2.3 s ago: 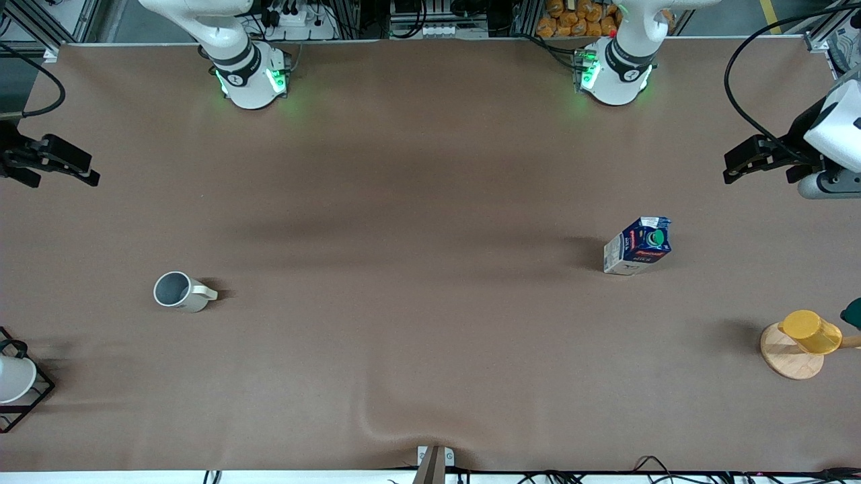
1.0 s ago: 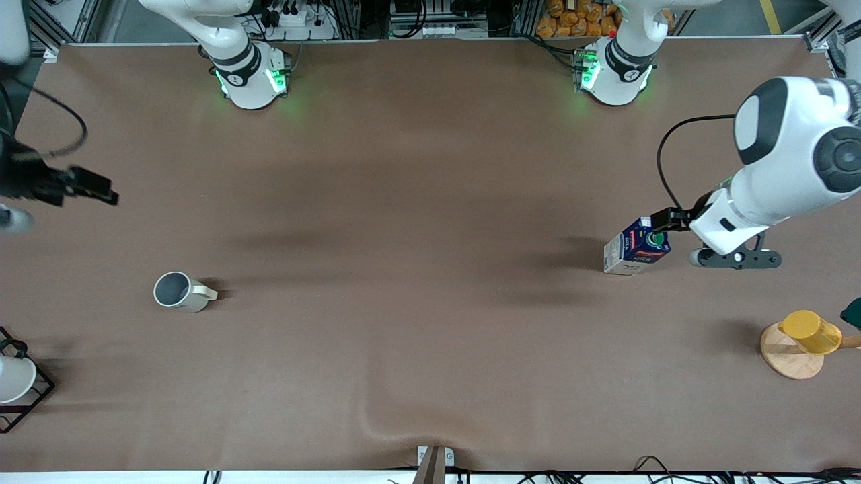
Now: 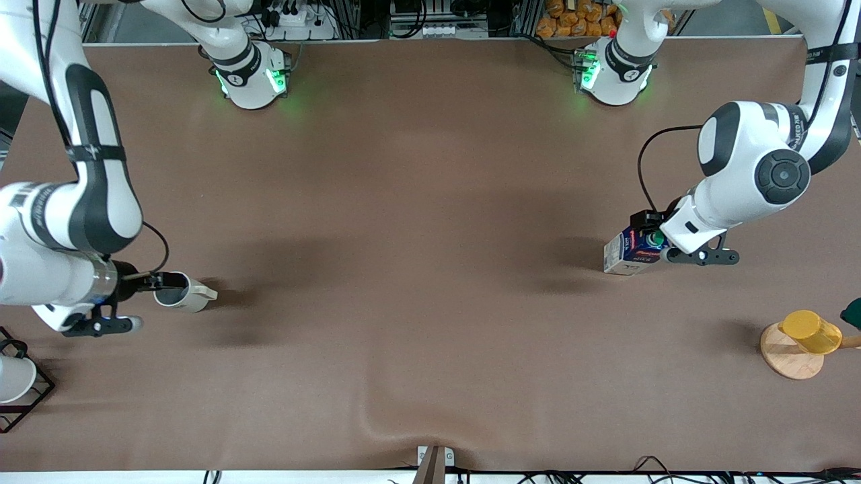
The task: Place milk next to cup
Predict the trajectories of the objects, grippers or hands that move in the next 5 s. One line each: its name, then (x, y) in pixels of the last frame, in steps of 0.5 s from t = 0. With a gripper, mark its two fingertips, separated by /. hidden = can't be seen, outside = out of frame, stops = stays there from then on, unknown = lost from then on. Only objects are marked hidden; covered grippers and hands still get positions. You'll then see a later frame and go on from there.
blue and white milk carton: (636, 246) (636, 246) (636, 246) (637, 248) (647, 244) (662, 236) (665, 235) (649, 232) (628, 228) (592, 221) (575, 215)
light grey cup: (183, 292) (183, 292) (183, 292) (183, 292) (191, 298) (214, 309) (285, 310) (364, 287) (427, 270) (433, 273) (416, 278)
robot's left gripper: (637, 229)/(678, 230) (635, 232)/(673, 233) (636, 235)/(671, 236) (638, 239)/(664, 240) (648, 241)/(665, 241) (673, 225)/(692, 225) (676, 224)/(696, 225) (665, 221)/(685, 222) (639, 217)/(658, 218) (598, 208)/(617, 208) (580, 204)/(598, 203)
robot's right gripper: (141, 285)/(181, 282) (144, 308)/(180, 290) (137, 319)/(167, 292) (156, 319)/(175, 293) (174, 312)/(176, 309) (193, 324)/(195, 323) (271, 323)/(273, 322) (358, 295)/(359, 294) (412, 271)/(414, 271) (416, 275)/(418, 274) (395, 281)/(397, 281)

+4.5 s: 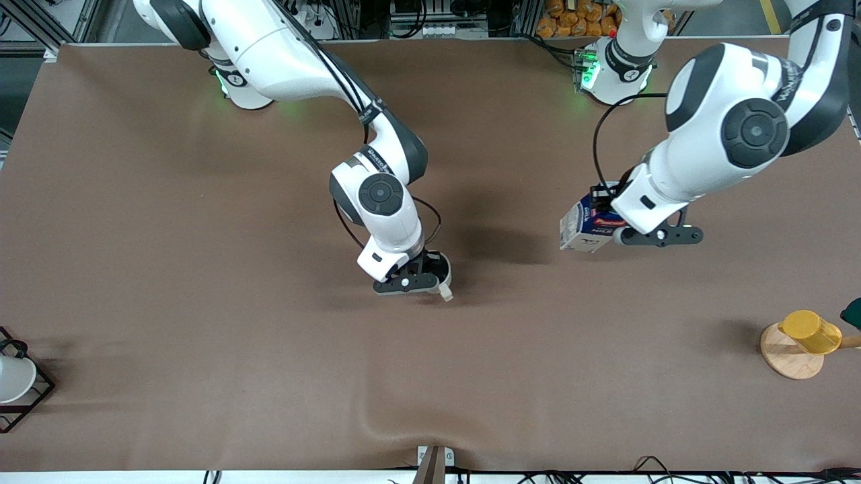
blue and white milk carton: (592, 221) (575, 215) (537, 212) (490, 218) (453, 222) (432, 224) (422, 228) stops
light grey cup: (433, 273) (416, 278) stops
robot's left gripper: (597, 208)/(616, 208) (579, 204)/(598, 203) (538, 199)/(556, 195) (488, 209)/(505, 204) (451, 210)/(469, 208) (427, 208)/(444, 207) (414, 214)/(431, 214) (416, 221)/(432, 221) (407, 222)/(441, 222) (397, 218)/(438, 218) (432, 217)/(478, 215)
robot's right gripper: (416, 275)/(417, 275) (395, 281)/(397, 281) (385, 283)/(403, 283) (322, 276)/(364, 276) (234, 280)/(279, 275) (157, 257)/(204, 249) (107, 218)/(158, 212) (93, 197)/(143, 192) (65, 191)/(116, 189) (52, 185)/(103, 184) (56, 182)/(109, 181)

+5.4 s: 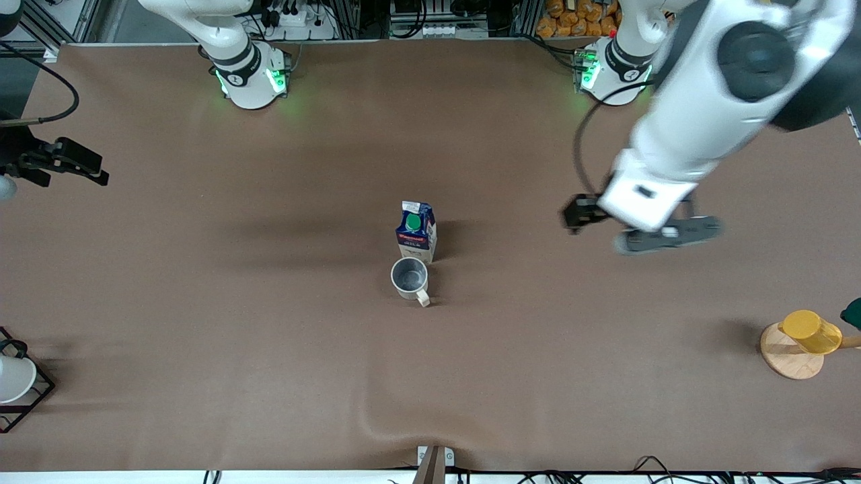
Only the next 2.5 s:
robot's left gripper: (574, 231)/(625, 221) (674, 217)/(726, 206) (690, 185)/(747, 181) (707, 168)/(765, 164) stops
robot's right gripper: (52, 182)/(106, 181) (43, 177)/(97, 176) (37, 168)/(91, 169) stops

